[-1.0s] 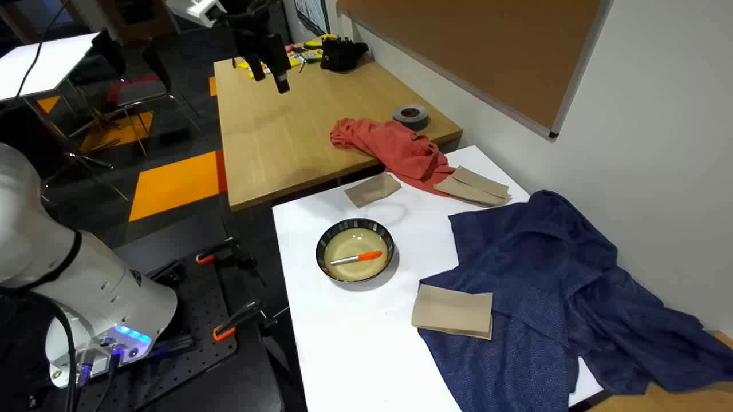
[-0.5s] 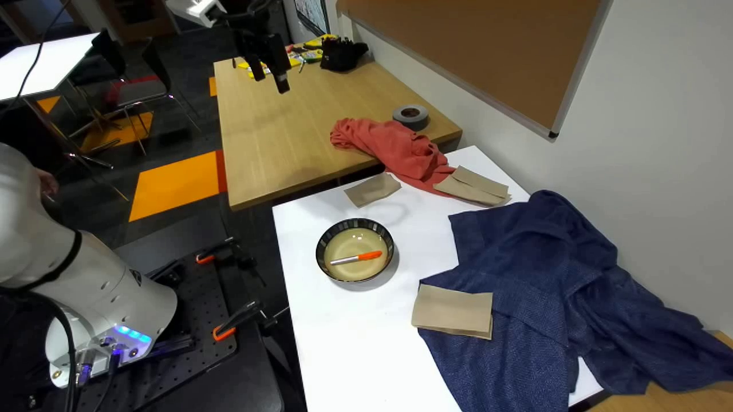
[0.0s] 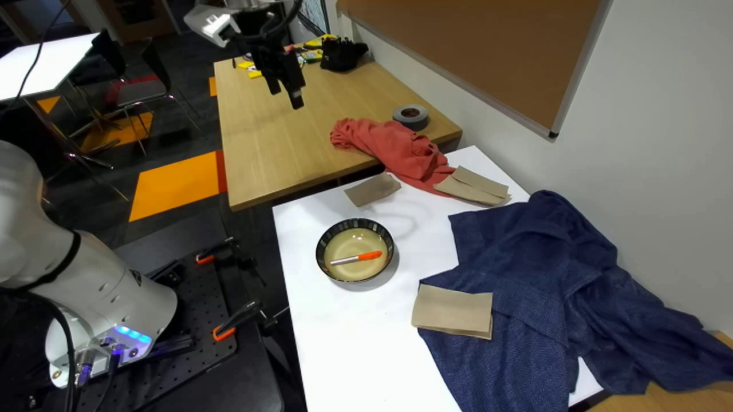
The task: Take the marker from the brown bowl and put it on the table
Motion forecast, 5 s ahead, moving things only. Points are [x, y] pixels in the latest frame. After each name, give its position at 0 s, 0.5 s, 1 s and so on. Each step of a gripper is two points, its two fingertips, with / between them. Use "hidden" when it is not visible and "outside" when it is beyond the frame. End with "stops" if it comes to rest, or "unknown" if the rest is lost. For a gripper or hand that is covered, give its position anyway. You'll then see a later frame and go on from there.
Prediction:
marker with orange cap: [356, 259] [356, 259] [356, 259] [356, 259] [356, 259] [356, 259] [356, 259] [356, 259] [356, 259] [354, 247] [345, 219]
gripper: [300, 106]/[279, 93] [328, 147]/[313, 129] [341, 189]/[333, 166] [341, 226]/[336, 200] [345, 246]/[341, 220] [348, 261]/[345, 233] [350, 268]/[347, 240] [351, 268]/[350, 251] [350, 262]/[350, 258] [350, 254]/[349, 251] [343, 224]/[342, 221]

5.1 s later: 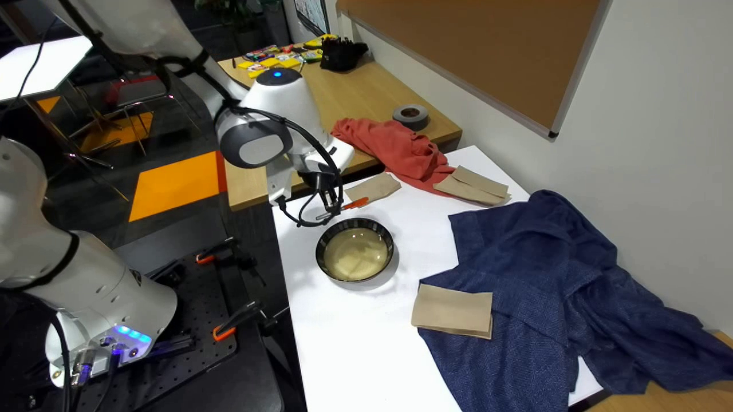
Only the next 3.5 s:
marker with orange cap: [341, 209] [317, 192] [308, 193] [320, 201] [323, 212] stops
gripper: [338, 215]/[337, 211] [314, 196]/[312, 194] [305, 196]/[303, 194] [316, 205]/[315, 203] [321, 216]/[319, 214] [328, 212]/[320, 203] [333, 189]/[321, 176] [329, 181]/[317, 167]

